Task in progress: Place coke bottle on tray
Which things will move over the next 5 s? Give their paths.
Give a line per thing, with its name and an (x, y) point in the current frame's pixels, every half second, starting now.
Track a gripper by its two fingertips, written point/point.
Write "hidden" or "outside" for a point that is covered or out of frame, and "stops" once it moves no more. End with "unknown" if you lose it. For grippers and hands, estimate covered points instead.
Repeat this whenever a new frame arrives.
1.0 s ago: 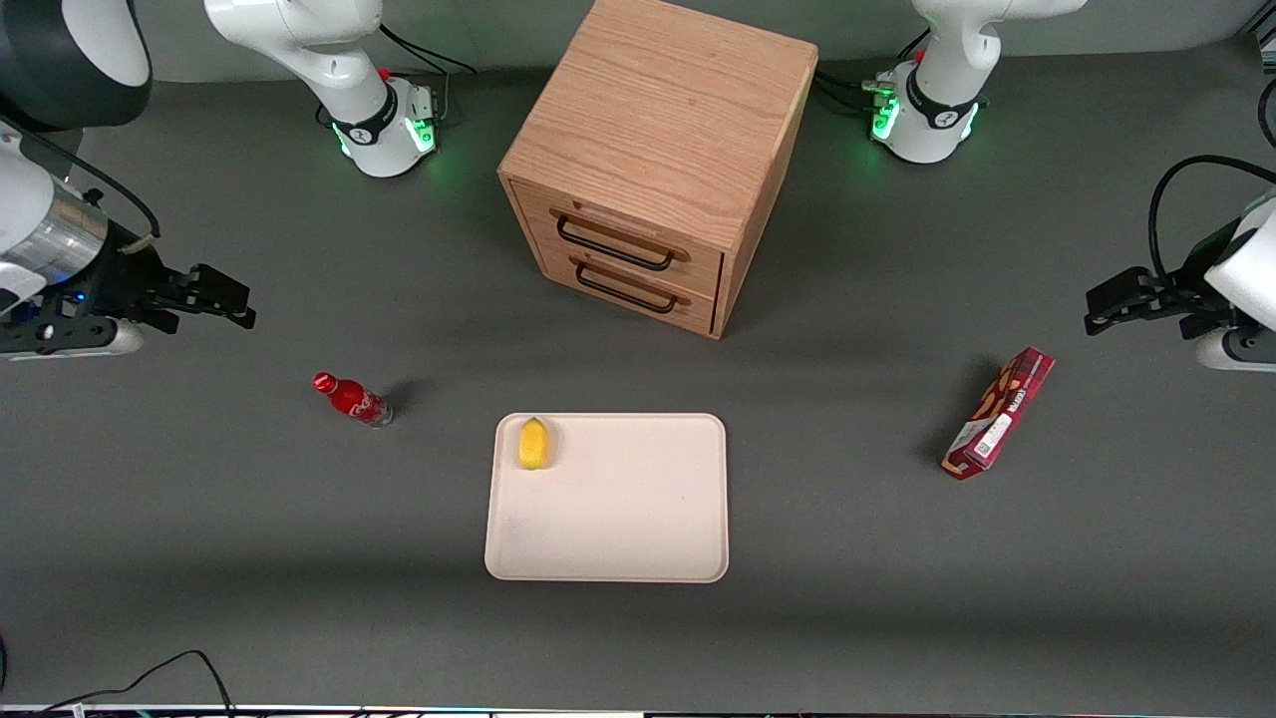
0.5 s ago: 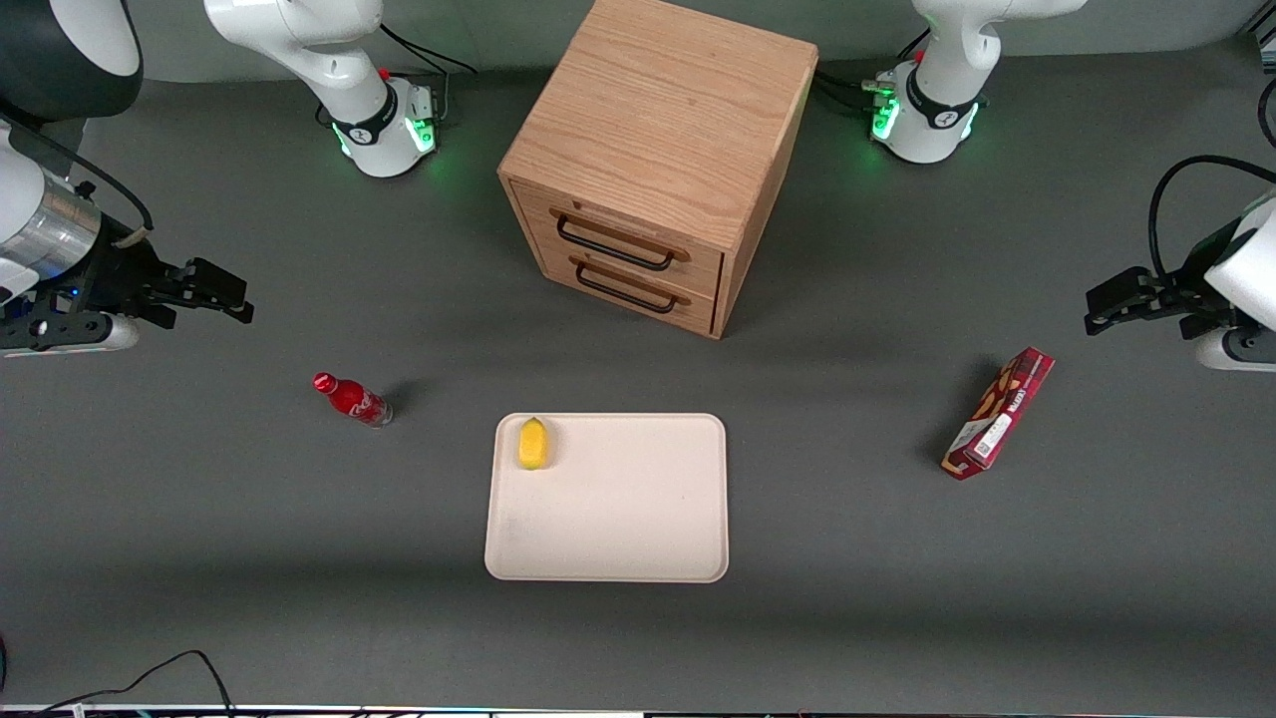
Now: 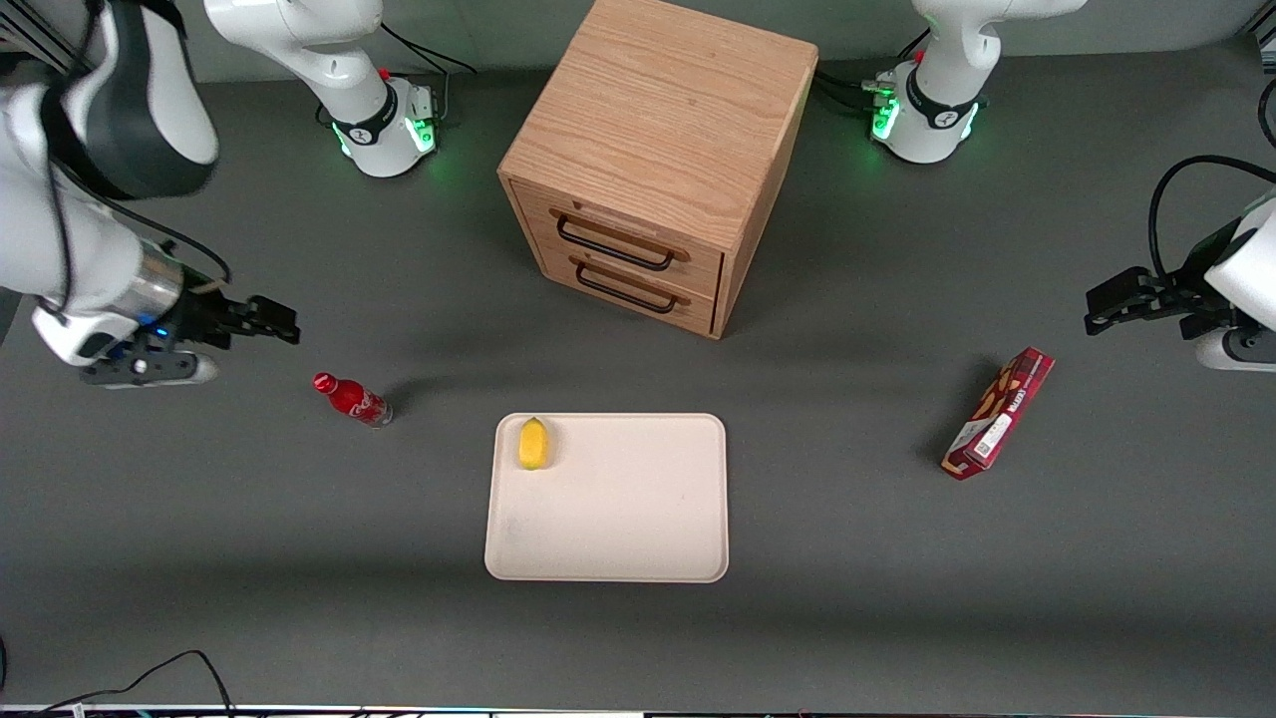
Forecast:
red coke bottle: (353, 399) (353, 399) (353, 399) (353, 399) (351, 399) (271, 349) (245, 365) (451, 481) (498, 524) (508, 531) (508, 531)
gripper: (230, 341)/(294, 336) (288, 373)/(344, 366) (301, 395)/(352, 388) (316, 389)/(344, 385) (318, 381)/(336, 379) (230, 334)/(253, 330) (197, 352)/(223, 349) (415, 463)/(438, 465) (475, 515)/(495, 518) (484, 516)/(506, 519) (449, 512)/(507, 521)

